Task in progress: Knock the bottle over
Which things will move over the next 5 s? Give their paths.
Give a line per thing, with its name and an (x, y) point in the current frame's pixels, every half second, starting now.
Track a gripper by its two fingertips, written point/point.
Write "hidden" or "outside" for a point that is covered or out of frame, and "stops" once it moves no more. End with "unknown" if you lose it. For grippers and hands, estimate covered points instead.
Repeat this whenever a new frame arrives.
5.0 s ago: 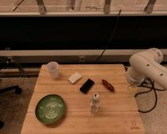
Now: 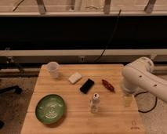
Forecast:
robot's right gripper: (125, 106)/(119, 86) (123, 103)/(119, 91) (120, 100)/(119, 96) (118, 101)/(116, 98) (114, 102)/(113, 98) (109, 102)/(107, 99) (105, 102)/(103, 99) (102, 101)/(101, 98) (101, 101)/(99, 98) (100, 100)/(98, 97) (99, 100)/(97, 97)

